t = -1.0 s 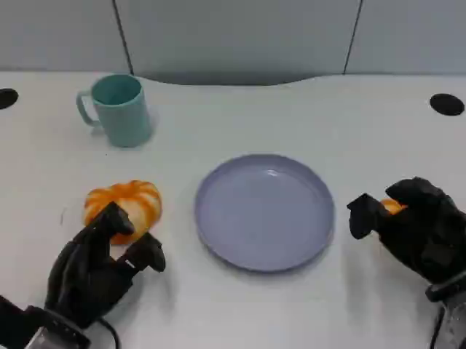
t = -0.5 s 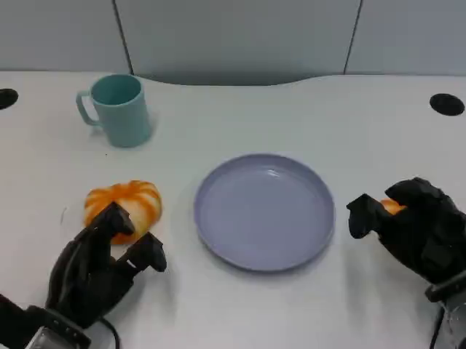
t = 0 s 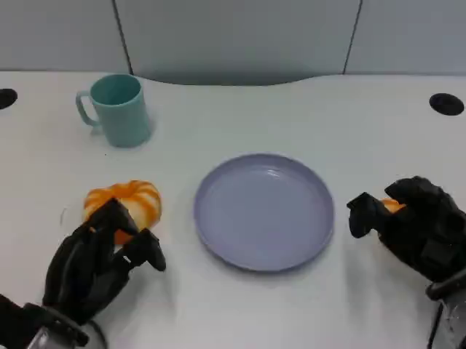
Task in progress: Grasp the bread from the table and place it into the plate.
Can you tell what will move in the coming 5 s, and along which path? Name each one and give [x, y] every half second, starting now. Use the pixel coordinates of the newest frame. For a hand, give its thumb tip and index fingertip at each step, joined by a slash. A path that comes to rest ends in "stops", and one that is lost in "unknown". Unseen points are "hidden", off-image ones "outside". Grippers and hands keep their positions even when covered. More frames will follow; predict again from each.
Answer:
orange striped round bread: [122, 212] [122, 212] [122, 212] [122, 212] [121, 213] [119, 213] [118, 213] [120, 214] [129, 211] [144, 172] [196, 141]
left black robot hand: [162, 268]/[135, 232] [160, 219]/[179, 161] [157, 228]/[164, 173] [152, 233]/[153, 185] [150, 202]/[164, 172] [152, 179]/[166, 143] [143, 214]/[151, 154] [139, 234]/[136, 169] [144, 226]/[144, 182] [158, 188]/[163, 145] [205, 168]/[214, 118]
right black robot hand: [357, 234]/[387, 190] [362, 226]/[393, 184] [363, 231]/[393, 189] [363, 234]/[392, 194] [360, 236]/[389, 194] [359, 235]/[387, 193] [359, 234]/[386, 194] [358, 236]/[385, 195] [360, 237]/[384, 199] [352, 232]/[374, 197] [346, 229]/[368, 193]

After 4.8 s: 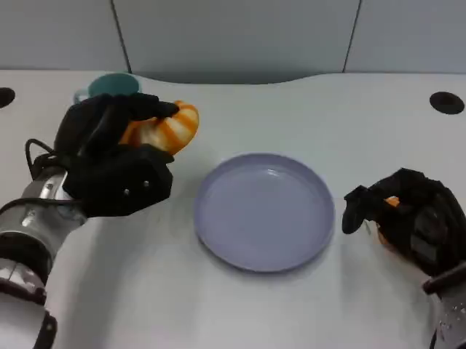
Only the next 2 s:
orange striped round bread: [158, 134] [252, 153] [244, 190] [265, 212] [265, 212]
left black robot hand: [171, 159]/[176, 109] [256, 183]/[272, 132] [238, 206]/[267, 155] [237, 212]/[240, 134] [199, 131]/[167, 94]
right black robot hand: [347, 230]/[369, 195] [344, 226]/[366, 190] [343, 224]/[366, 188] [341, 222]/[365, 187] [339, 225]/[360, 189]

